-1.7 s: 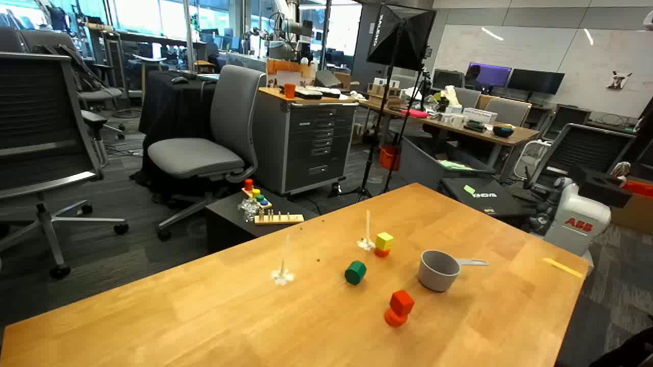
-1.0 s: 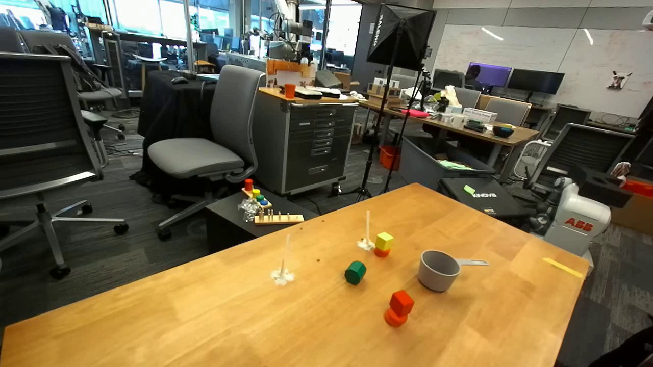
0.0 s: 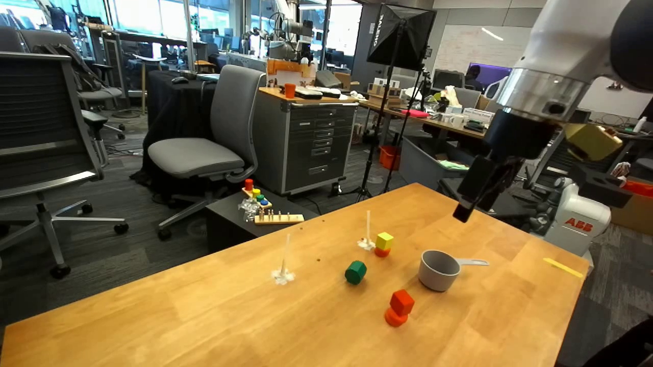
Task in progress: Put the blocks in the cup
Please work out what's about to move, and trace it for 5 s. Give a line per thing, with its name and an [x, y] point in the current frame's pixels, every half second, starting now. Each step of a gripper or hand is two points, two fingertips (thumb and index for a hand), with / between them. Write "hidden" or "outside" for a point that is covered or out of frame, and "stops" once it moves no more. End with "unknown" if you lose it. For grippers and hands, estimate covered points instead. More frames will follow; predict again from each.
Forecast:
red cube block: [402, 303] [402, 303] [402, 303] [402, 303] [402, 303] [402, 303] [402, 303] [402, 303] [403, 303] [401, 302] [389, 242]
gripper: [482, 208]/[461, 219] [474, 216]/[451, 226] [457, 255]/[429, 268] [426, 270]/[394, 283] [413, 278]/[380, 290] [419, 282]/[386, 294] [421, 286]/[387, 298] [420, 290]/[387, 302] [411, 298]/[389, 306] [405, 300]/[393, 304] [392, 244]/[380, 246]

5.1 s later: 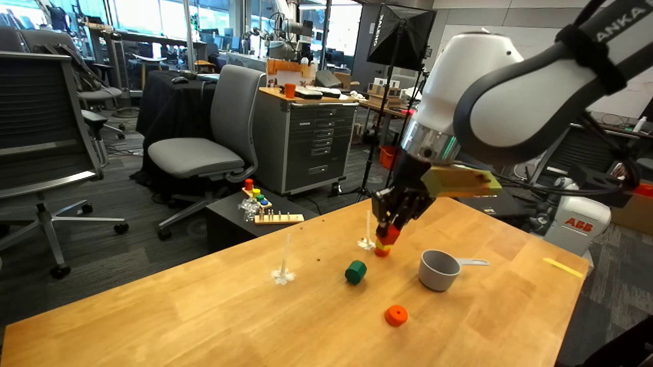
red cube block: [388, 233] [410, 237] [431, 241] [447, 250] [439, 271] stops
human hand: outside outside outside outside outside outside outside outside [647, 288]/[632, 289] [633, 299]/[613, 298] [624, 305]/[604, 304]
gripper: [393, 233]/[381, 234] [425, 201]/[414, 202] [446, 233]/[435, 234] [454, 245]/[442, 247] [463, 246]/[436, 250] [460, 244]/[426, 249] [434, 243]/[402, 252] [437, 247]/[410, 260] [422, 240]/[402, 257] [399, 249]/[378, 267] [379, 256]/[358, 275]

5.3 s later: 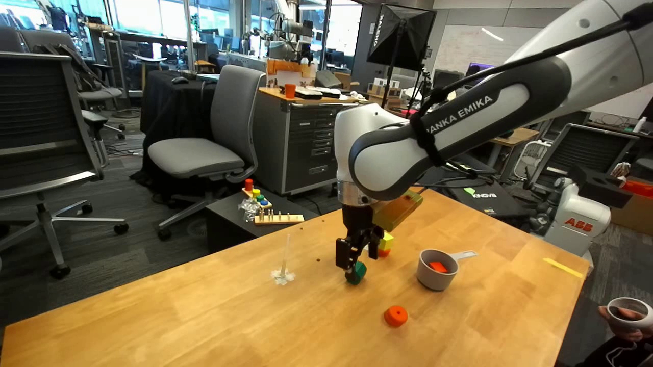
green block: [355, 272] [355, 272] [361, 258] [385, 226] [429, 236] [453, 245] [458, 251] [444, 255] [432, 263] stops
human hand: [619, 310]/[600, 309] [629, 311]/[606, 310] outside outside outside outside outside outside outside [640, 268]/[621, 271] [615, 274]/[601, 278]
gripper: [373, 258]/[353, 279] [364, 269]/[352, 282] [361, 263]/[352, 272] [388, 222]/[378, 229] [432, 231]/[422, 238] [465, 253]/[455, 261] [464, 253]/[453, 260] [454, 249]/[437, 260] [447, 242]/[423, 256] [424, 215]/[398, 225] [404, 216]/[378, 225]

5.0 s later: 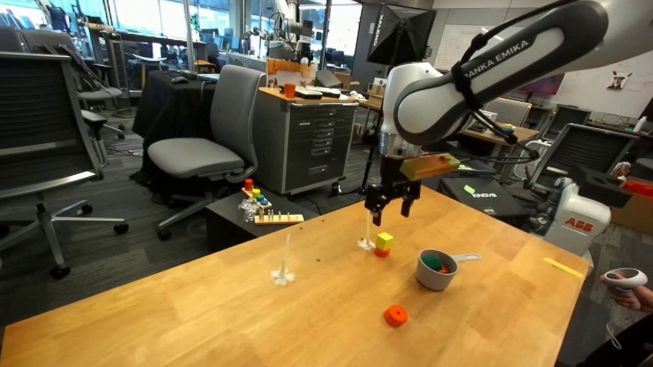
yellow cube block: [384, 242] [384, 242] [384, 242] [383, 242] [382, 241] [387, 233] [398, 225] [427, 238] [451, 250] [460, 257] [455, 253]
human hand: [615, 274]/[601, 278] [616, 282]/[602, 286] [620, 286]/[605, 290] [624, 286]/[611, 291] [641, 277]/[632, 281] outside outside outside outside outside outside
gripper: [404, 216]/[378, 225] [395, 225]/[369, 234] [392, 233]/[366, 242] [388, 239]/[371, 245] [386, 241]/[377, 244] [380, 227]/[371, 230] [399, 225]/[390, 228] [432, 239]/[422, 242] [452, 249]/[442, 252] [463, 258]/[453, 262] [454, 251]/[444, 255]

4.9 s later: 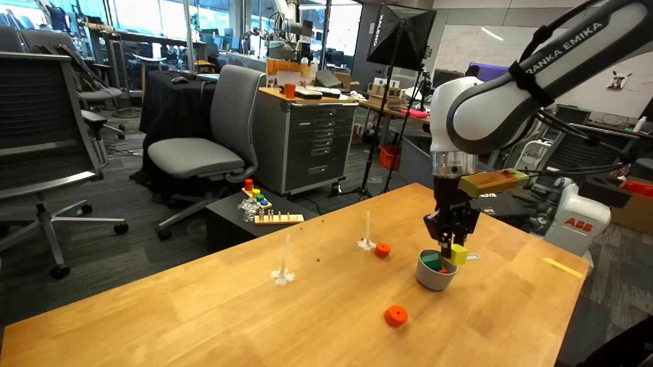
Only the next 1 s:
gripper: [458, 253]/[448, 257] [450, 247]/[434, 252] [454, 243]/[424, 252]

